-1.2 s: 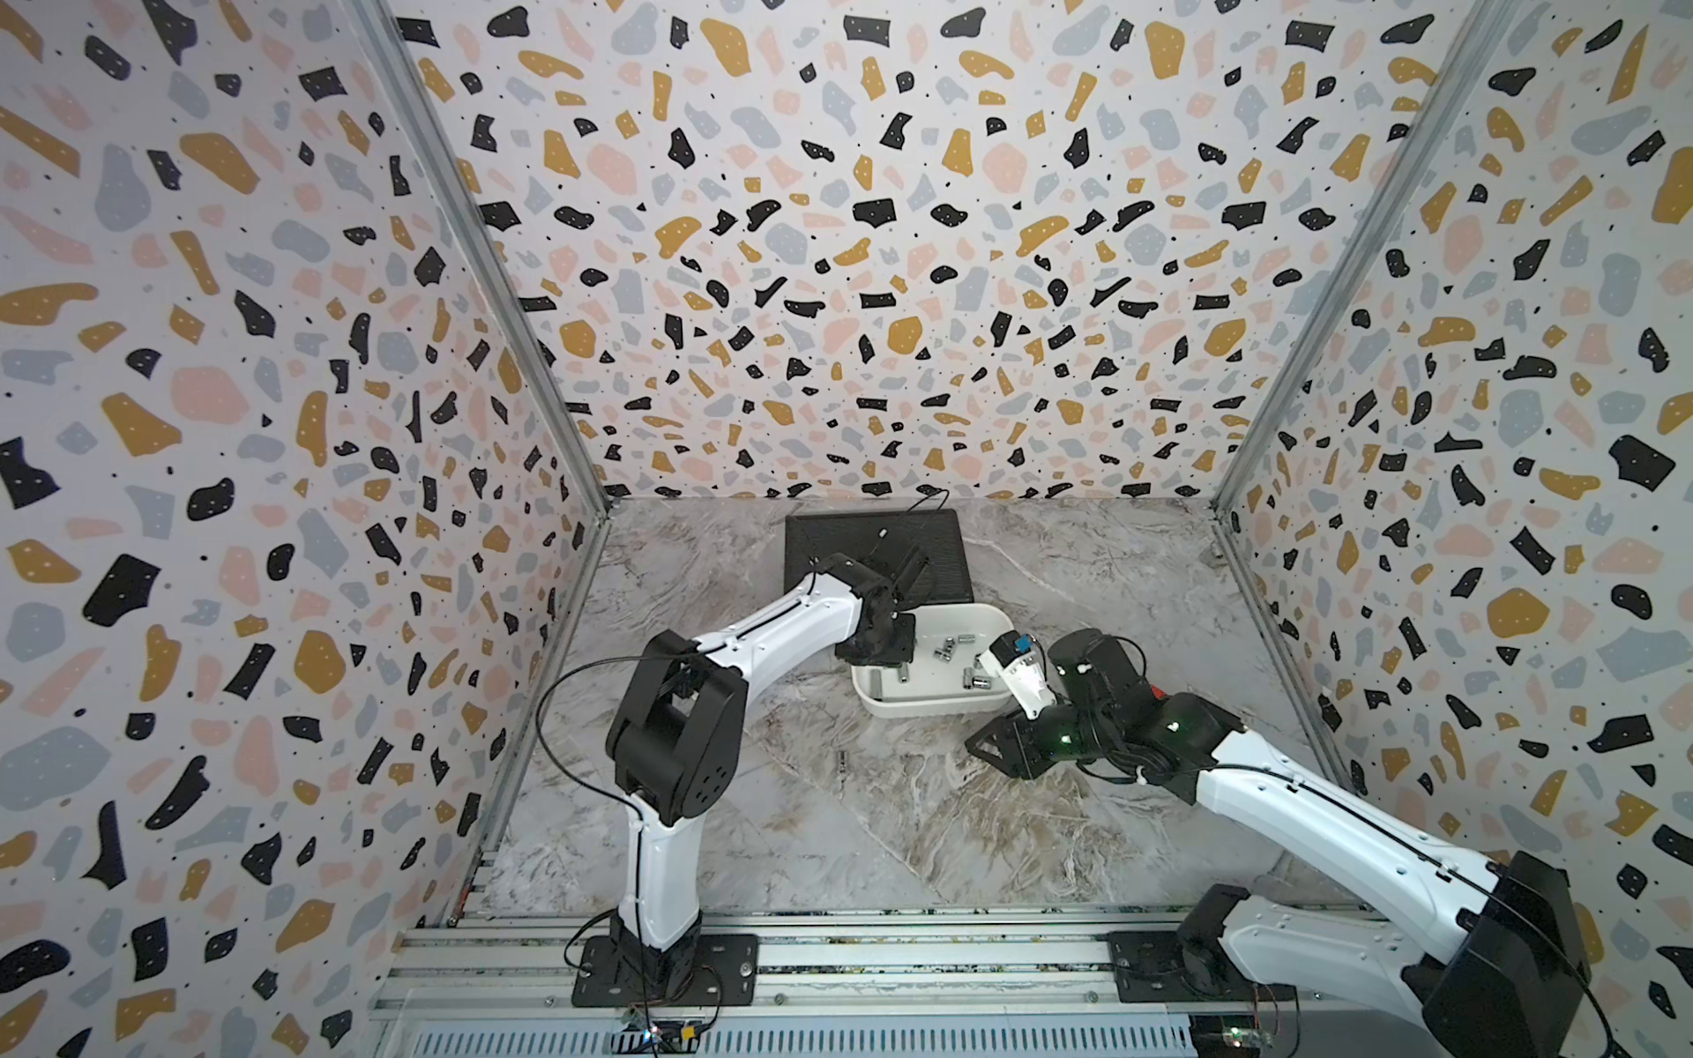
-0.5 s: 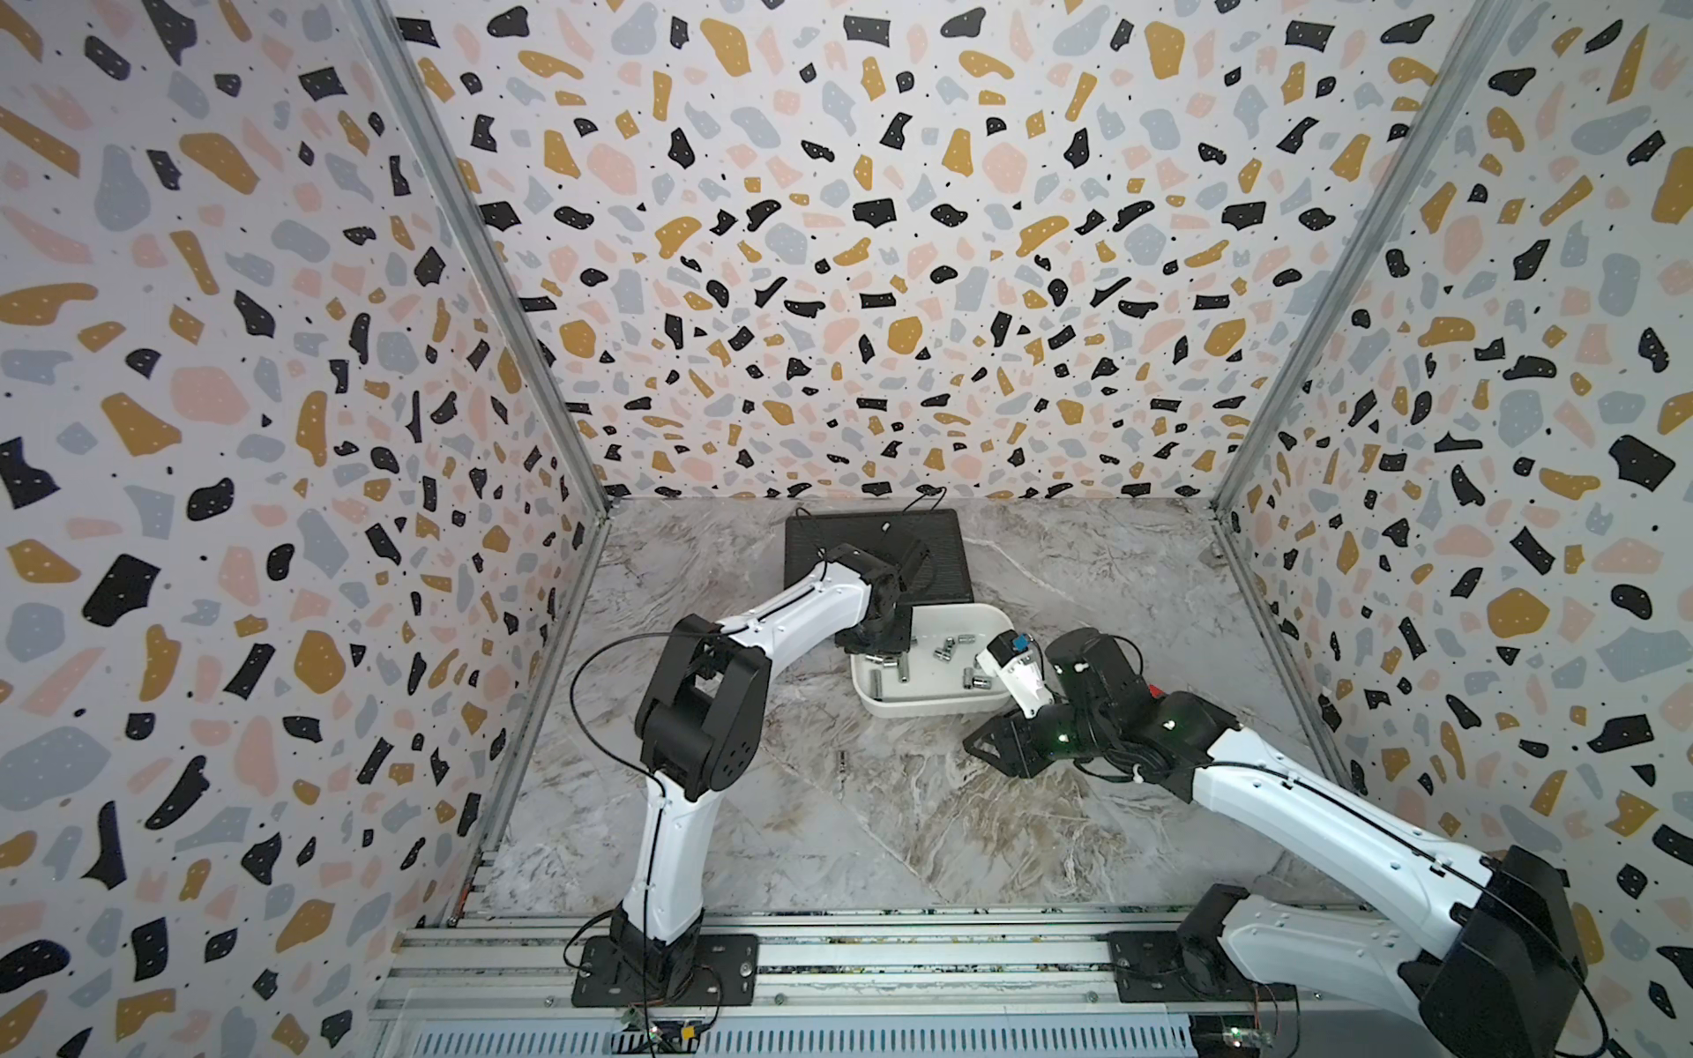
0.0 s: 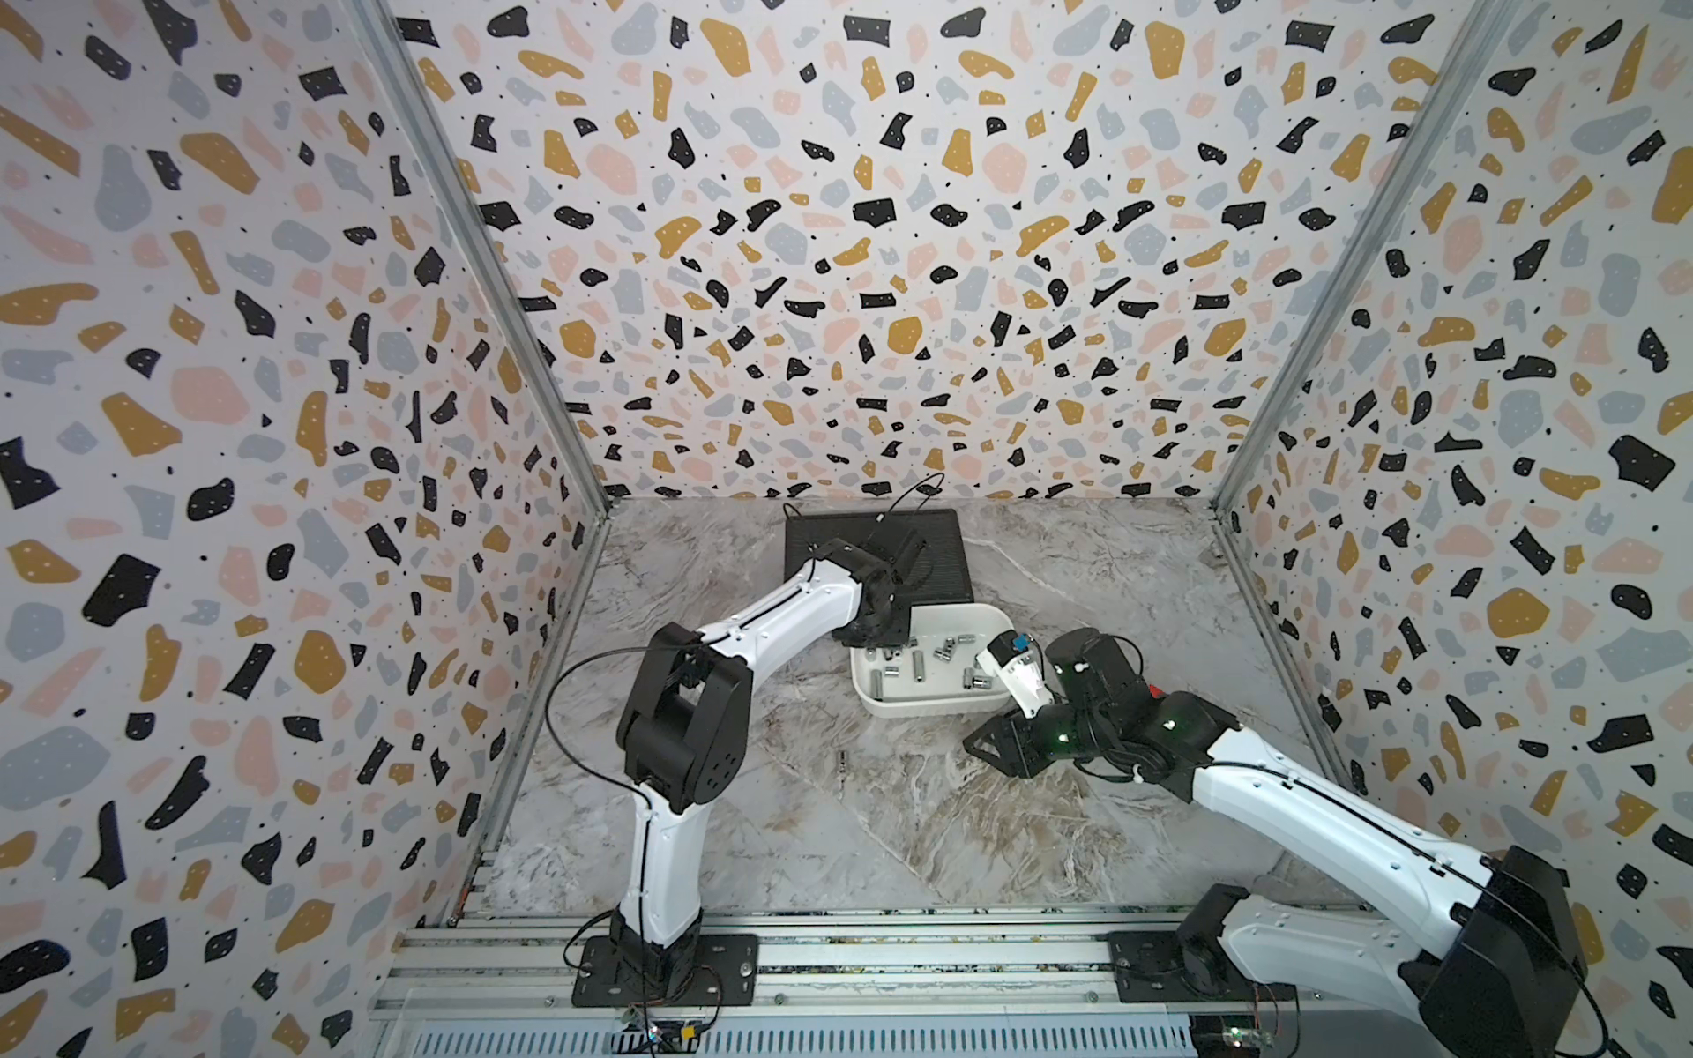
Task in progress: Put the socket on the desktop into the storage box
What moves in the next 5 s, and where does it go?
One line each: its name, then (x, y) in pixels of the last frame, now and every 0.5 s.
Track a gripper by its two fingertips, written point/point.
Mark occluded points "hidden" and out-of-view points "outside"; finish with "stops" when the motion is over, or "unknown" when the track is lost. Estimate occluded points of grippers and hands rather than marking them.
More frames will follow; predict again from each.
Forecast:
small metal socket: (841, 762) (841, 762) (841, 762) (841, 762) (841, 762) (841, 762) (841, 762) (841, 762) (841, 762) (852, 737) (873, 698)
left gripper: (878, 648)/(902, 648) (870, 667)/(892, 661) (850, 712)/(871, 706) (837, 740)/(859, 735) (835, 753)/(857, 747) (832, 765)/(855, 759) (832, 770)/(853, 765) (834, 770)/(851, 766) (836, 770)/(849, 767) (847, 743)/(860, 741) (868, 704)/(881, 701)
right gripper: (963, 746)/(973, 756) (966, 743)/(976, 754) (957, 744)/(968, 754) (941, 752)/(952, 762) (931, 759)/(943, 770) (922, 767)/(935, 777) (920, 770)/(933, 780) (923, 770)/(936, 780) (926, 770)/(939, 780) (947, 739)/(958, 750) (968, 719)/(979, 730)

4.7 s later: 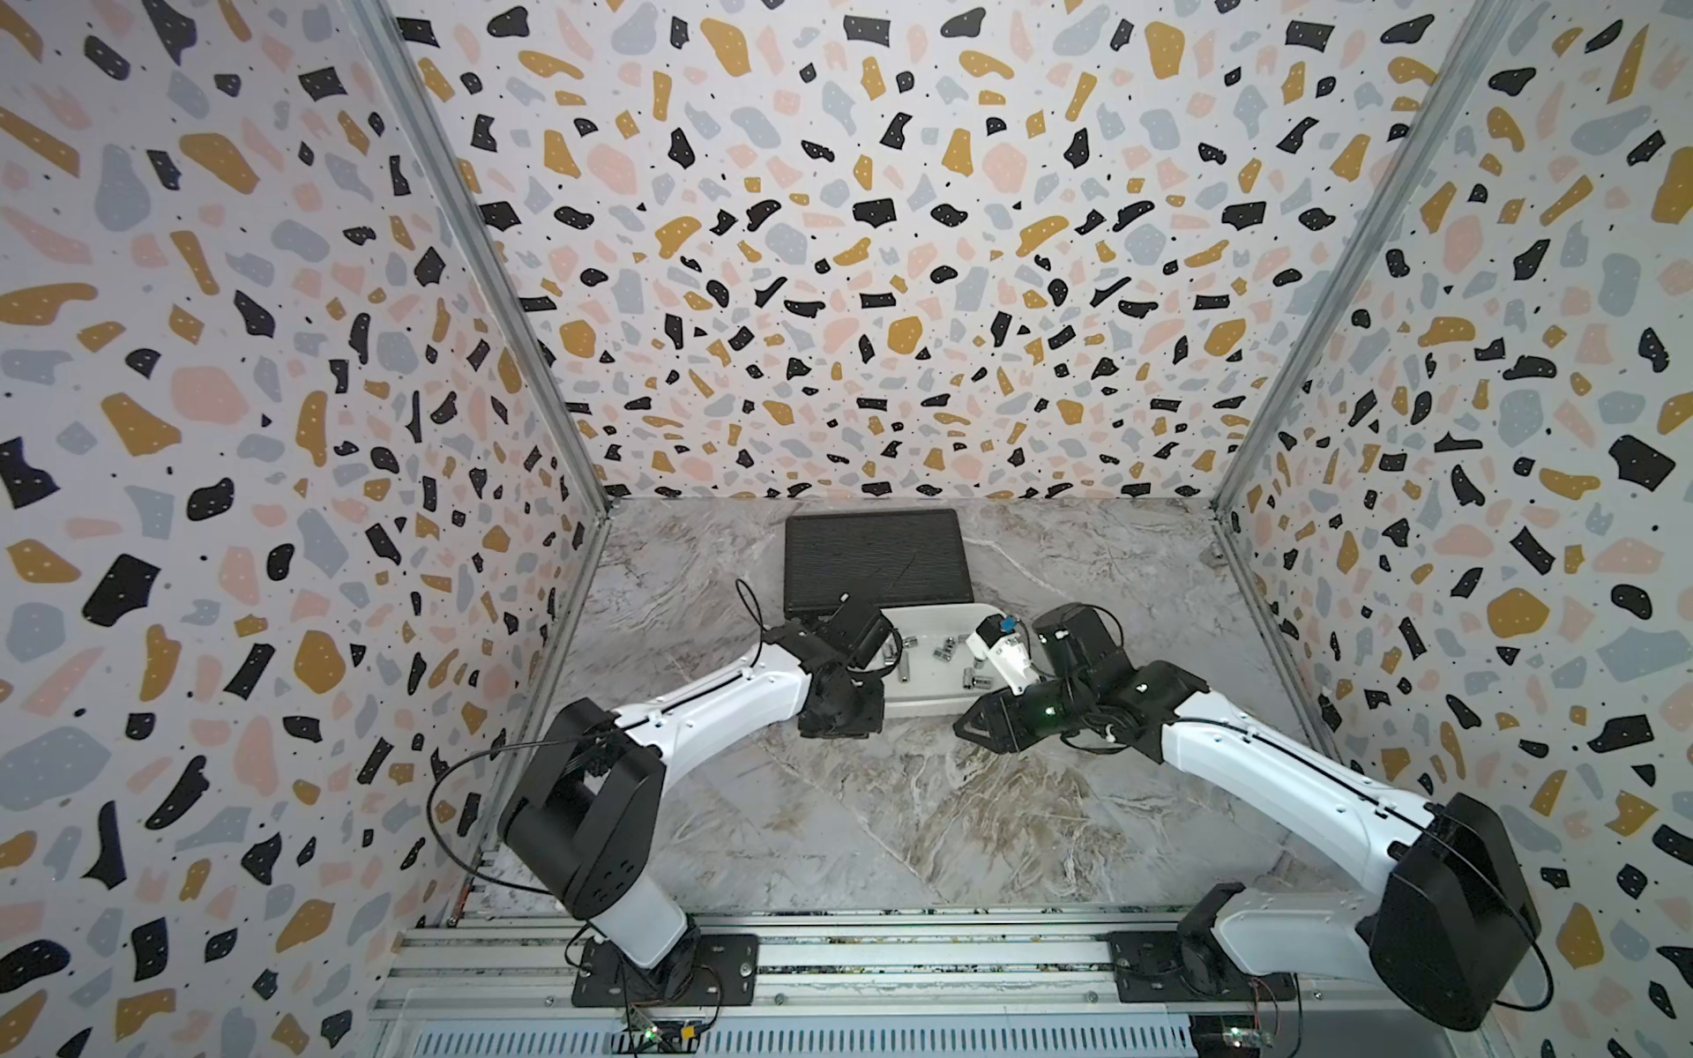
small metal socket: (857, 727) (888, 686) (921, 659) (939, 647) stops
left gripper: (852, 733)/(865, 730) (882, 691)/(896, 688) (915, 664)/(929, 662) (932, 651)/(947, 649) (930, 648)/(949, 645) (920, 648)/(941, 645) (903, 655)/(918, 644) (862, 660)/(874, 644) (730, 653)/(762, 649) (683, 674)/(723, 674) (688, 685)/(727, 685)
right gripper: (955, 727)/(966, 738) (982, 712)/(991, 724) (1005, 697)/(1013, 710) (1009, 690)/(1017, 704) (1011, 690)/(1019, 704) (1011, 690)/(1019, 704) (1005, 663)/(1013, 680) (1020, 637)/(1032, 656) (1123, 647)/(1155, 656) (1159, 679)/(1199, 684) (1148, 692)/(1188, 697)

